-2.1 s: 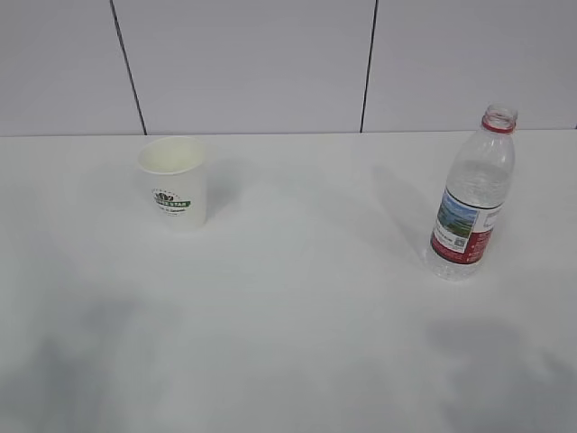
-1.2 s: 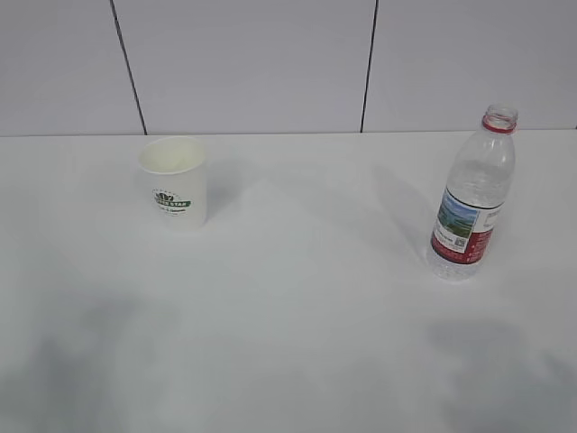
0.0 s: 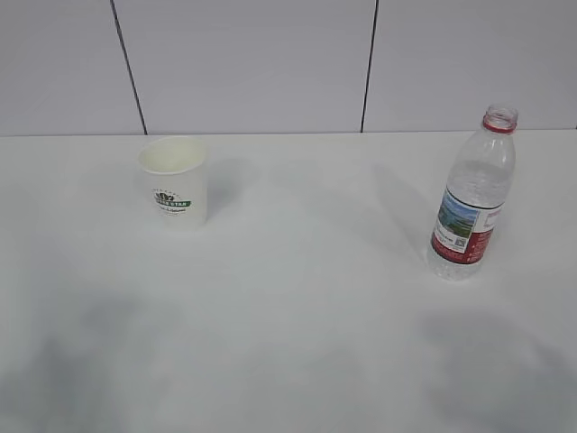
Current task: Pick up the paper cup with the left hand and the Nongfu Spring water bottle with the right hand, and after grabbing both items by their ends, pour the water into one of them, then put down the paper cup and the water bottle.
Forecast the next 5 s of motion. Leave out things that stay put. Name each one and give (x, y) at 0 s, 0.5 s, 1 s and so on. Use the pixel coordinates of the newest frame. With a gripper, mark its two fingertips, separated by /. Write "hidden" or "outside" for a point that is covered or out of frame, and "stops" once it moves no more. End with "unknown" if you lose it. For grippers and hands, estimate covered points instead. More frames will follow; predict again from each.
robot's left gripper: outside outside outside outside outside outside outside outside outside outside/(7, 58) outside/(21, 132)
robot's right gripper: outside outside outside outside outside outside outside outside outside (558, 48)/outside (545, 118)/outside

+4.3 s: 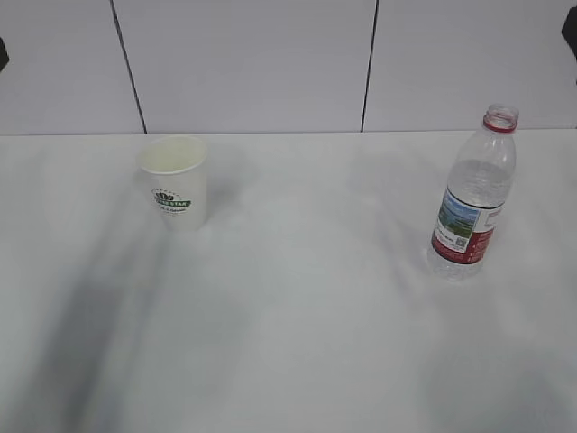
robot's left gripper: outside outside/(19, 92) outside/(25, 178) outside/(43, 252) (6, 254)/(55, 263) (30, 258)/(76, 273) (39, 260)/(91, 282) (42, 263)/(93, 281) stops
robot's right gripper: (570, 24)/outside (549, 89)/outside (541, 154)/outside (524, 215)/outside (513, 280)/(567, 267) (498, 289)/(549, 271) (487, 295)/(537, 273) (495, 290)/(550, 270) (503, 278)/(559, 259) (482, 276)/(533, 259) (462, 262)/(509, 247)

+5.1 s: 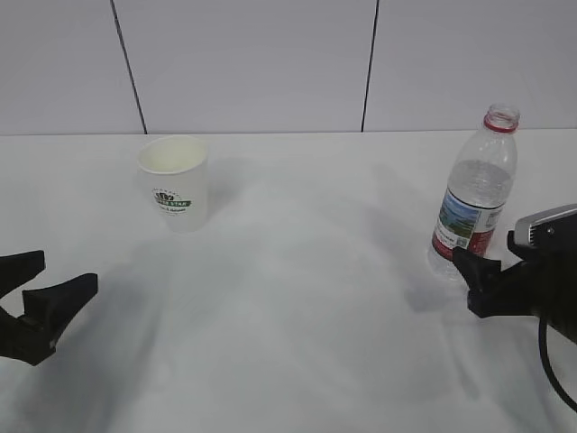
clear water bottle with red label: (472, 196) (472, 196) (472, 196) (474, 194) (472, 193) (473, 193) (491, 187) (509, 183) stops
robot's left gripper: (45, 263)/(90, 281) (45, 262)/(89, 280) (42, 261)/(87, 279) (39, 260)/(85, 277) (38, 259)/(84, 277) (37, 259)/(83, 277) (37, 259)/(82, 277) (34, 258)/(80, 275) (34, 258)/(80, 275) (34, 242)/(86, 260) (93, 209)/(136, 227)
robot's right gripper: (458, 257)/(505, 242) (442, 248)/(491, 233) (431, 231)/(479, 216) (426, 210)/(471, 196) (429, 209)/(467, 197) (428, 213)/(465, 200) (441, 204)/(480, 191) (453, 202)/(494, 189) stops

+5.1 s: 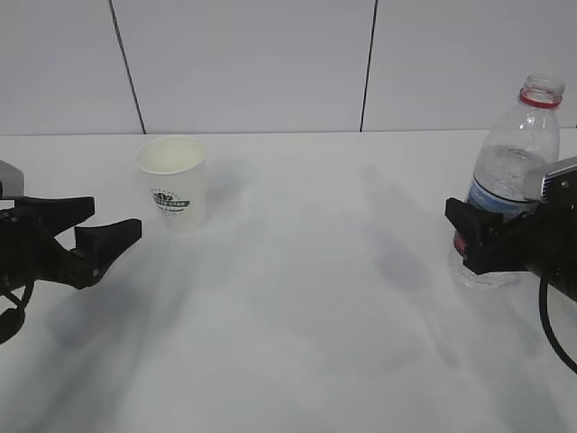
white paper cup: (176, 183) (176, 183) (176, 183) (176, 183) (176, 183) (176, 183) (176, 182) (176, 180) (175, 178) (173, 178) (159, 168)
robot's left gripper: (93, 207)/(135, 225) (79, 209)/(113, 225) (107, 212)/(137, 234) (121, 210)/(158, 226) (131, 200)/(168, 216) (150, 209)/(186, 225) (158, 197)/(194, 211) (169, 188)/(205, 201) (170, 186)/(202, 196) (170, 183)/(202, 194) (157, 180)/(191, 191)

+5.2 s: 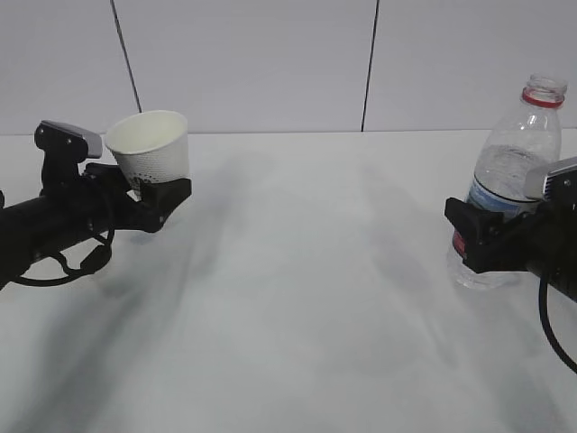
white paper cup: (153, 163) (140, 180) (150, 200) (160, 221) (168, 240) (178, 260) (219, 286) (258, 307) (307, 313) (345, 320) (375, 324)
clear water bottle with red label: (507, 187) (506, 187) (514, 197) (522, 207) stops
robot's left gripper: (151, 175)/(186, 186) (137, 187)/(173, 202) (128, 200)/(165, 218) (166, 224)/(193, 254) (184, 249)/(203, 291) (189, 259)/(204, 307) (237, 281)/(250, 341) (268, 293)/(286, 357) (306, 309)/(326, 379) (350, 312)/(371, 384) (366, 319)/(390, 390)
robot's right gripper: (450, 205)/(491, 193) (448, 207)/(489, 194) (455, 248)/(495, 235) (462, 233)/(504, 216) (458, 234)/(499, 216) stops

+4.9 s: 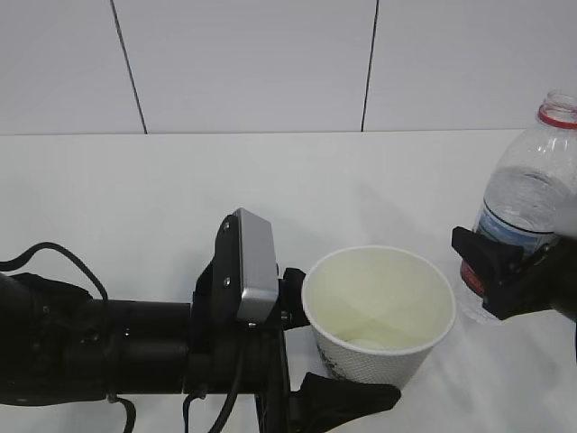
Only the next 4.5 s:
white paper cup: (375, 325) (374, 323) (376, 327) (377, 326) (380, 305) (387, 272) (393, 241) (393, 212) (390, 206) (386, 200)
clear water bottle with red label: (521, 211) (520, 213) (503, 198) (487, 154) (478, 105) (479, 62) (478, 24) (473, 2) (466, 1) (459, 0)
robot's left gripper: (366, 319)/(390, 392) (365, 319)/(390, 389) (367, 323)/(390, 393) (368, 324)/(391, 393) (372, 309)/(396, 373) (371, 271)/(399, 332) (386, 245)/(416, 303) (376, 210)/(407, 267) (372, 208)/(404, 262) (372, 208)/(404, 262)
robot's right gripper: (458, 234)/(499, 216) (457, 234)/(498, 217) (440, 225)/(478, 201) (424, 181)/(462, 153) (412, 146)/(449, 112) (416, 97)/(454, 54) (416, 65)/(453, 14) (414, 34)/outside (413, 28)/outside (414, 30)/outside

